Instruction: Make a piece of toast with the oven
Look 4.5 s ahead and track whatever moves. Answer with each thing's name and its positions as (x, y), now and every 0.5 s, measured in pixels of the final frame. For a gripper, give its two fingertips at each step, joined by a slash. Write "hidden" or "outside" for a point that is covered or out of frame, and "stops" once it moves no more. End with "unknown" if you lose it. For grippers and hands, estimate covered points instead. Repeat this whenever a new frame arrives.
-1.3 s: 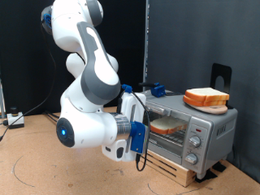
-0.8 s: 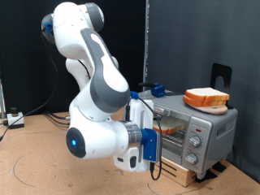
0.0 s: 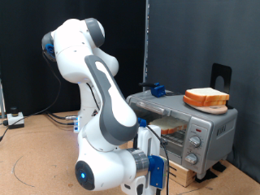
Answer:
gripper: (163, 170)/(166, 144) (163, 177)/(166, 152) (171, 179)/(175, 155) (182, 173)/(185, 149) (187, 171)/(189, 148) (189, 165)/(190, 152) (189, 160)/(189, 158) (189, 161)/(189, 158) (189, 161)/(188, 158) (184, 164)/(184, 160)

